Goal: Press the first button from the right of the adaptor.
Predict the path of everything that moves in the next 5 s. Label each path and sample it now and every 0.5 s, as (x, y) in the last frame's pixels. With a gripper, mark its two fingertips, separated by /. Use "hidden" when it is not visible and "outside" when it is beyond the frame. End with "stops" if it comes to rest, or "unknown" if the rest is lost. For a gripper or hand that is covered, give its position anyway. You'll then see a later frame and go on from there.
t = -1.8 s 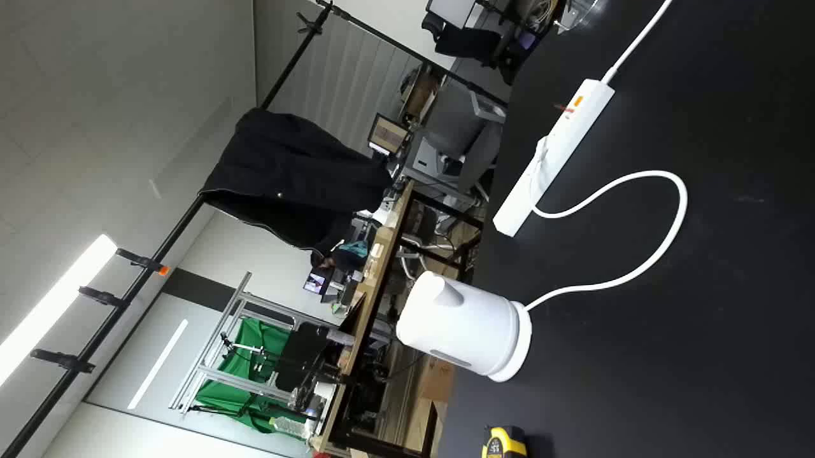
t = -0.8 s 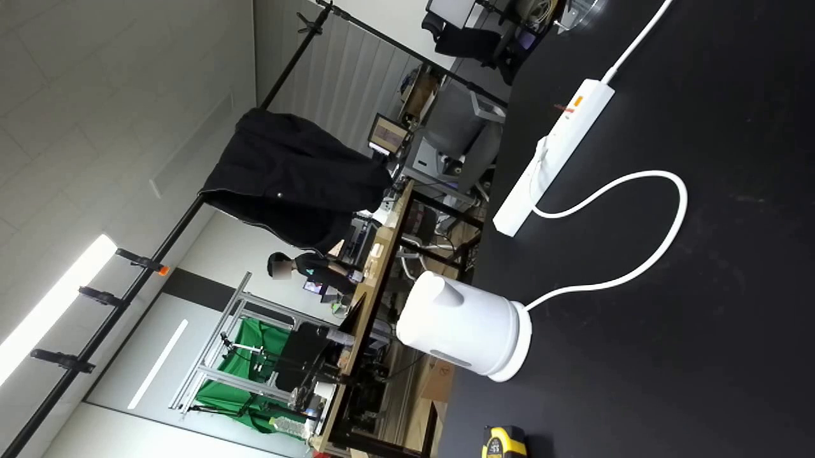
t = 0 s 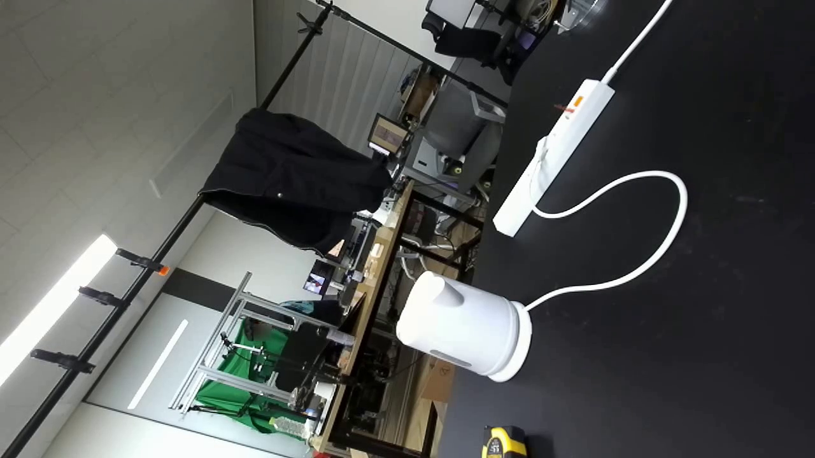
gripper: outside outside outside outside outside (459, 24)/(455, 18) (468, 31)/(469, 26) (472, 38)/(474, 33) (472, 38)/(475, 33) (490, 41)/(493, 36) (513, 55)/(516, 49)

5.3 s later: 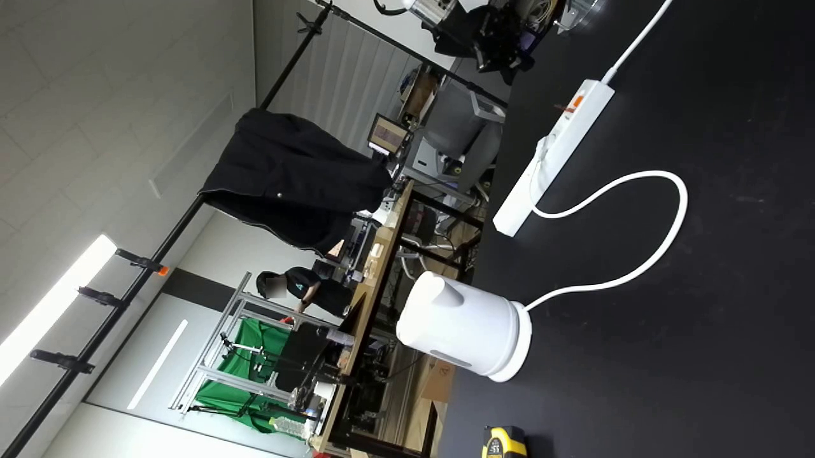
gripper: (528, 67)/(531, 61) (537, 71)/(540, 65) (546, 75)/(549, 69) (557, 84)/(559, 78) (566, 93)/(569, 88) (570, 100)/(573, 95) (574, 103)/(576, 98) stops

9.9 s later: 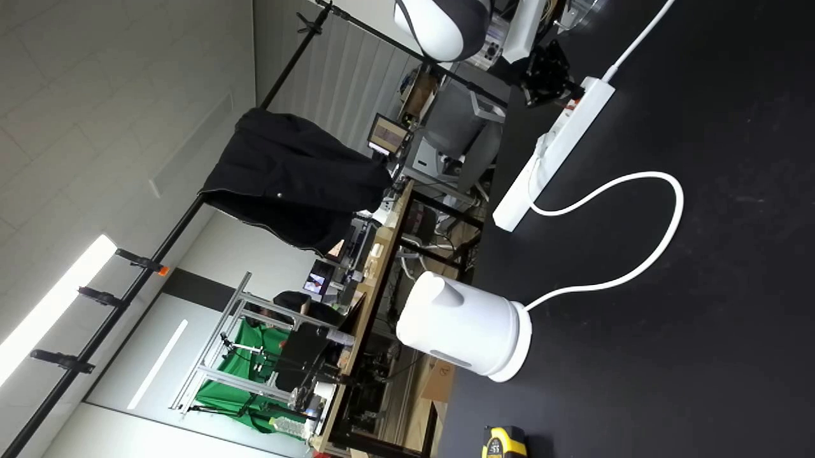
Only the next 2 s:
gripper: (581, 97)/(583, 92) (581, 96)/(583, 91) (581, 95)/(583, 90) (572, 93)/(575, 88) (542, 83)/(545, 78)

